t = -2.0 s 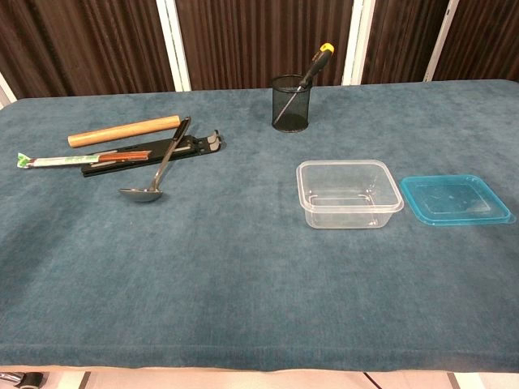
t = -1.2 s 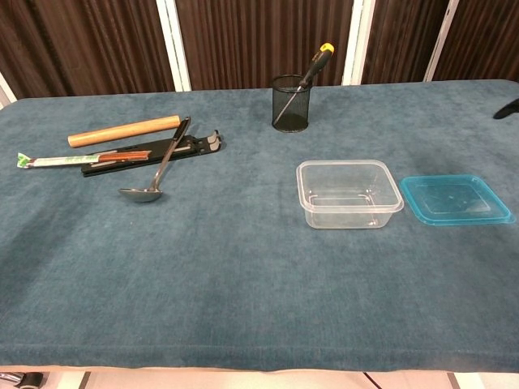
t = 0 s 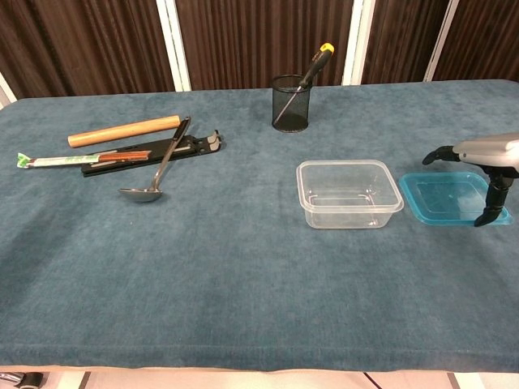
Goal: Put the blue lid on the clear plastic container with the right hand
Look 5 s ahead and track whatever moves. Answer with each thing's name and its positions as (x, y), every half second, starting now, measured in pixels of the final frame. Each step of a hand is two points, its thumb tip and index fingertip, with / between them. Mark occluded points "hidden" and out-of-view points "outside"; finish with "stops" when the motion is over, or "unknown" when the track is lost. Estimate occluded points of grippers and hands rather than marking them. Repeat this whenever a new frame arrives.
blue plastic lid: (454, 199) (453, 199) (454, 200) (455, 200) (455, 201) (454, 199) (450, 186) (444, 161) (410, 146) (365, 161) (353, 168)
right robot hand: (475, 225)/(423, 164) (474, 226)/(423, 165) (474, 227)/(425, 168) (474, 228)/(427, 173) (474, 229)/(428, 176) (472, 228)/(426, 174) (469, 215)/(423, 160) (465, 193)/(419, 134) (434, 180)/(385, 116) (381, 193)/(346, 133) (366, 200)/(337, 141)

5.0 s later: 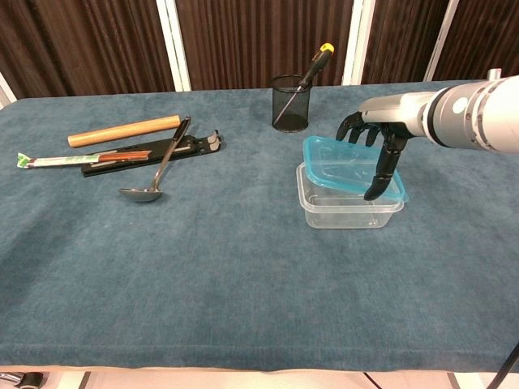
blue plastic lid: (353, 168) (350, 174) (347, 177) (348, 180) (352, 178) (354, 182) (352, 184) (357, 186) stops
clear plastic container: (349, 194) (349, 194) (350, 193) (350, 193) (351, 190) (353, 192) (352, 194) (356, 196) stops
right robot hand: (366, 199)/(337, 141) (363, 205)/(333, 147) (361, 209)/(330, 151) (361, 211)/(330, 153) (366, 209)/(335, 152) (369, 211)/(337, 155) (367, 214)/(335, 158) (373, 216)/(338, 160) (375, 216)/(338, 160) (378, 216)/(340, 161) (381, 219)/(337, 155)

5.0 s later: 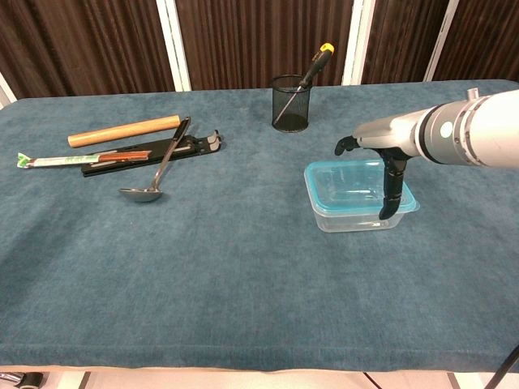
right robot hand: (381, 219)/(337, 155) (375, 206)/(334, 149) (362, 193)/(328, 150) (351, 200)/(321, 158) (350, 205)/(323, 165) (351, 207)/(323, 167) (350, 204)/(323, 168) stops

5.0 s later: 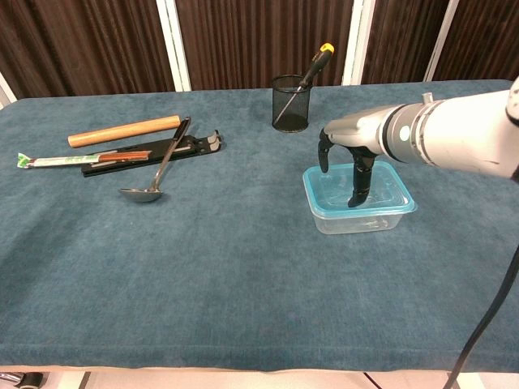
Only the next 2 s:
right robot hand: (349, 207)/(324, 172) (350, 204)/(326, 169) (364, 160)/(331, 117) (463, 106)/(422, 0) outside

